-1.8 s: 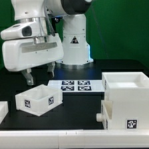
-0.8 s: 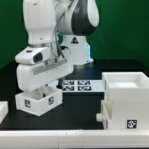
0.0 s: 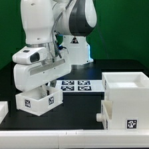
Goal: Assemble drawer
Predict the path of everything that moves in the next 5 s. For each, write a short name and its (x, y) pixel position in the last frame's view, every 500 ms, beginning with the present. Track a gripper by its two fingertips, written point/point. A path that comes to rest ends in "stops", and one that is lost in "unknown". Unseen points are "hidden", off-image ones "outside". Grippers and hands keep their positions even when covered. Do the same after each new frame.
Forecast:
small white drawer with knob: (39, 100) (47, 96) (48, 92) (58, 91) (63, 93) (70, 95) (77, 97) (83, 100) (91, 102) stops
gripper: (45, 96)/(50, 94) (52, 90)/(53, 90) (53, 86)/(54, 86) (61, 87)/(61, 87) (59, 88)/(60, 88) (70, 90)/(70, 90) (72, 91)/(72, 91) (74, 94)/(74, 94) (84, 97)/(84, 97) stops

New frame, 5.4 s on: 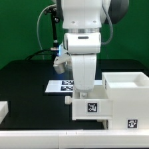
small white drawer with knob: (92, 102) (92, 103) (95, 103) (98, 102) (102, 102) (106, 103) (105, 103) (105, 103) (111, 103) (117, 102) (123, 102)
gripper: (82, 97)/(82, 97) (84, 97)/(84, 97) (83, 97)/(83, 97) (81, 97)/(81, 96) (87, 97)/(87, 96) (94, 97)/(94, 96) (93, 96)/(92, 90) (77, 89)/(78, 79) (70, 98)/(72, 86) (83, 101)/(84, 89) (95, 99)/(96, 88)

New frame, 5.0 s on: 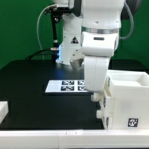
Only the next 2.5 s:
small white drawer with knob: (123, 102) (122, 102) (118, 103) (118, 103) (121, 103) (123, 103)
gripper: (95, 99)/(96, 88) (94, 99)/(97, 88) (76, 97)/(80, 86) (87, 99)/(90, 87) (92, 98)/(95, 86) (76, 94)/(80, 83)

